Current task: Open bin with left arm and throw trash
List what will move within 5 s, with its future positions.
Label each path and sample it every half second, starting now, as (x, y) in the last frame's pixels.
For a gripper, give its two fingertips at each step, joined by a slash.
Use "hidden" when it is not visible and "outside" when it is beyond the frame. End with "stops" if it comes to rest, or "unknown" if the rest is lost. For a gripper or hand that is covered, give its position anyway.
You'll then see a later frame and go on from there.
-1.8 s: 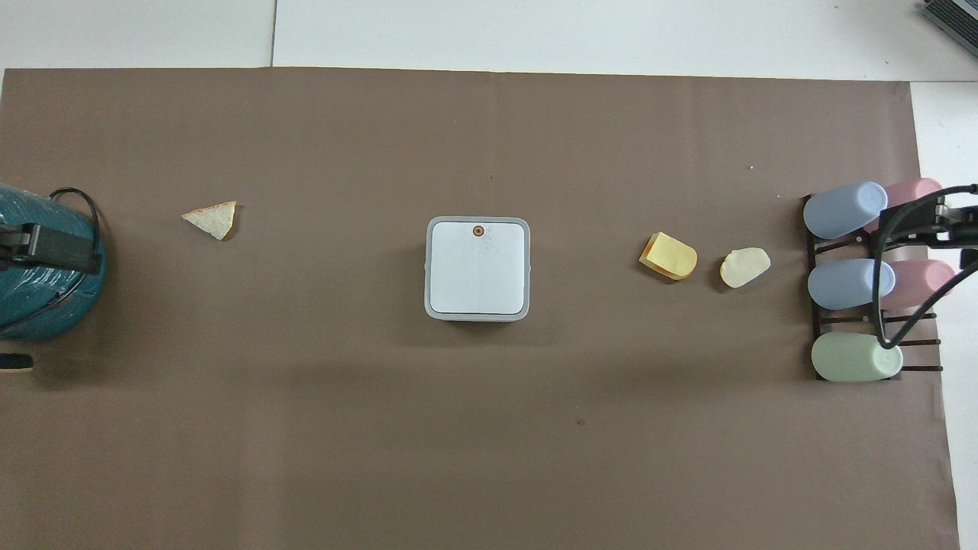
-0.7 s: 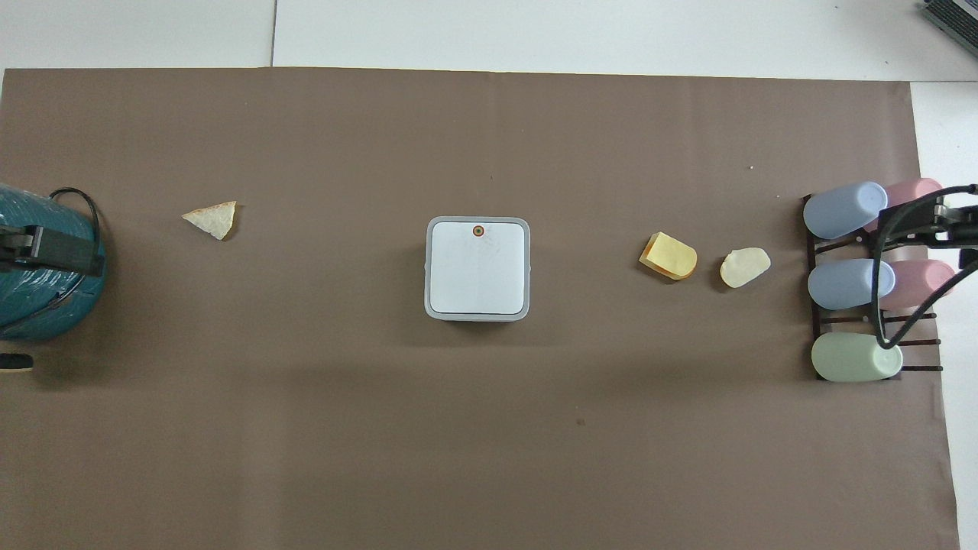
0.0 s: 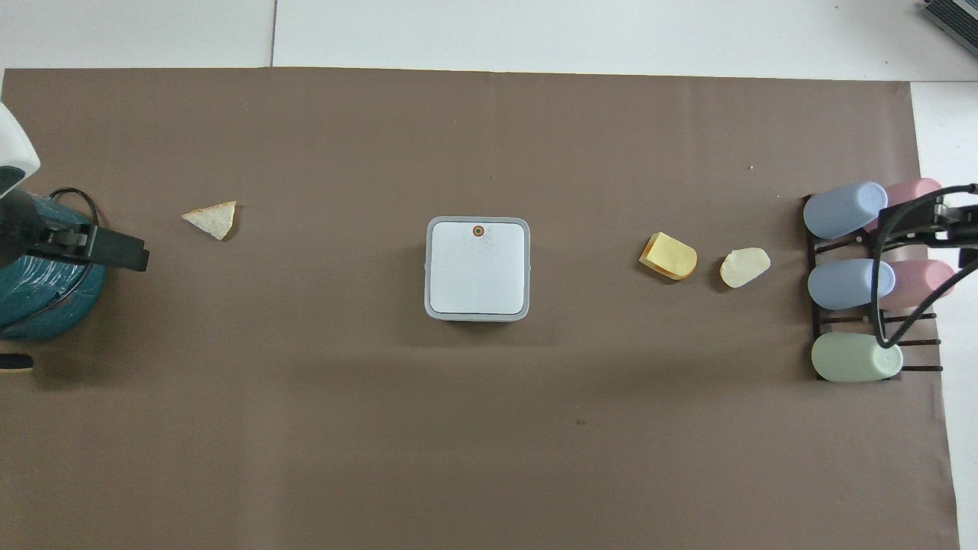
white bin lid: (477, 267) (477, 267) (477, 267) (477, 267) (477, 267) (477, 267) (477, 267) (477, 286) (477, 301) stops
pale oval food slice: (744, 267) (744, 267) (744, 267) (744, 267) (744, 267) (744, 267) (744, 267) (738, 254) (718, 243) (563, 226) (486, 251)
robot's left gripper: (143, 258)/(57, 247) (292, 250)/(213, 238) (427, 235)/(380, 232) (465, 220)/(464, 220) (477, 234)/(477, 234) (479, 237)/(478, 237) (470, 248)/(469, 248) (423, 283)/(422, 283) (347, 266)/(343, 265) (280, 250)/(236, 230) (191, 243)/(156, 205)
robot's right gripper: (961, 257)/(877, 240) (954, 252)/(872, 235) (870, 248)/(802, 236) (793, 248)/(736, 245) (775, 262)/(721, 260) (766, 268)/(713, 265) (764, 270)/(714, 267) (746, 263)/(730, 260) (695, 225)/(686, 222) (557, 220)/(549, 213) (493, 253)/(484, 246)

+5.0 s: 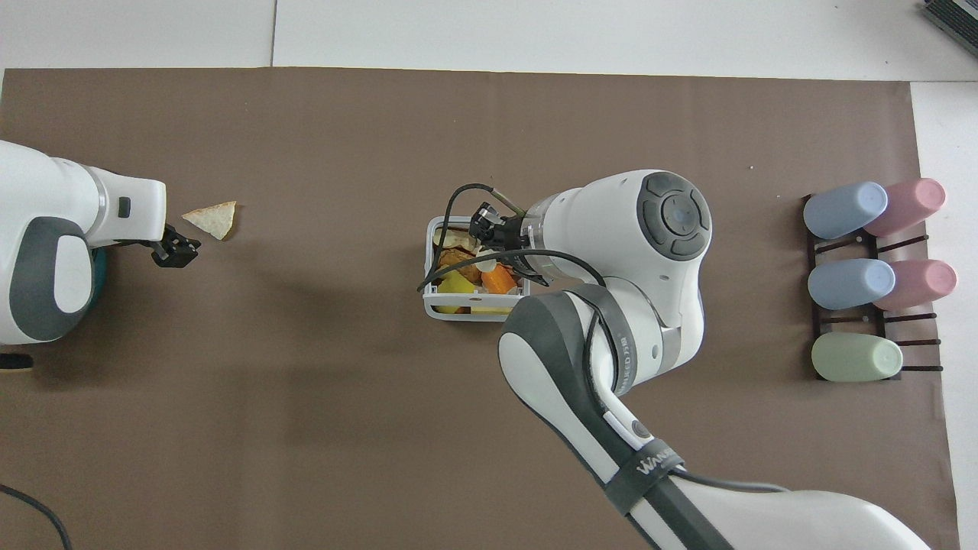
triangular bread piece: (212, 220) (212, 220) (212, 220) (213, 220) (216, 218) (229, 217) hidden hidden hidden (451, 272) (450, 272)
yellow bread chunk: hidden hidden hidden (668, 257) (668, 257) (670, 256) (691, 248) (710, 240) (714, 237) (657, 227) (539, 217)
robot's left gripper: (193, 243)/(157, 205) (194, 245)/(174, 203) (192, 229)/(180, 186) (198, 239)/(189, 200) (196, 227)/(193, 217) (229, 226)/(227, 220) (331, 239)/(328, 233) (413, 245)/(410, 239) (448, 262)/(436, 224) (420, 263)/(407, 221) (338, 261)/(302, 210)
robot's right gripper: (492, 253)/(485, 246) (509, 266)/(468, 230) (614, 221)/(557, 200) (719, 225)/(665, 221) (706, 252)/(656, 246) (688, 255)/(660, 253) (681, 247)/(677, 247) (718, 233)/(713, 232) (724, 232)/(719, 231) (667, 226)/(663, 223) (548, 209)/(544, 205)

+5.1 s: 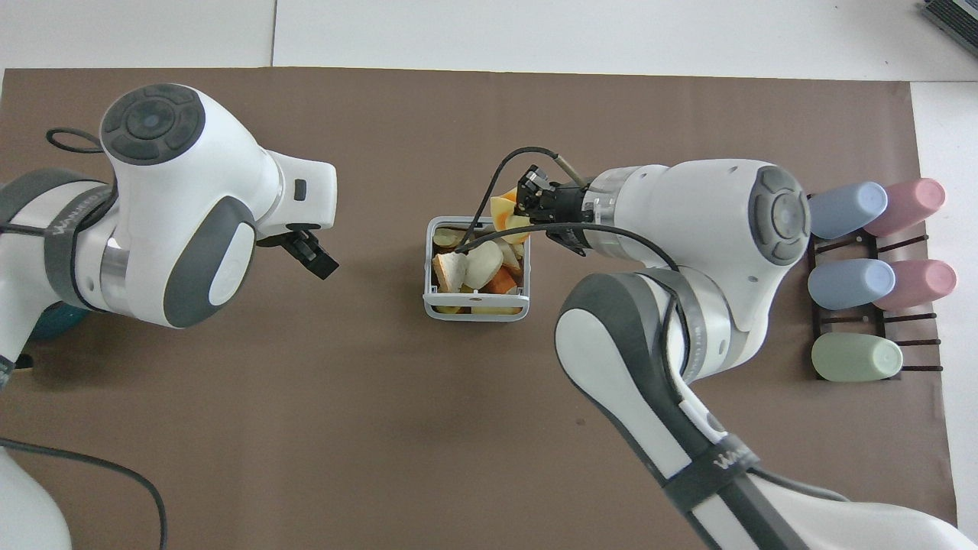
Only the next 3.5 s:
yellow bread chunk: (510, 215) (466, 248) stops
robot's left gripper: (322, 260)/(278, 217) (248, 285)/(188, 265) (146, 262)/(73, 252) (85, 236)/outside (72, 247)/outside (72, 248)/outside (56, 250)/outside (55, 249)/outside
robot's right gripper: (521, 213)/(518, 210) (480, 249)/(473, 243) (501, 262)/(461, 225) (567, 233)/(516, 196) (753, 205)/(687, 184) (886, 220)/(809, 202) (962, 271)/(877, 251) (961, 270)/(875, 254)

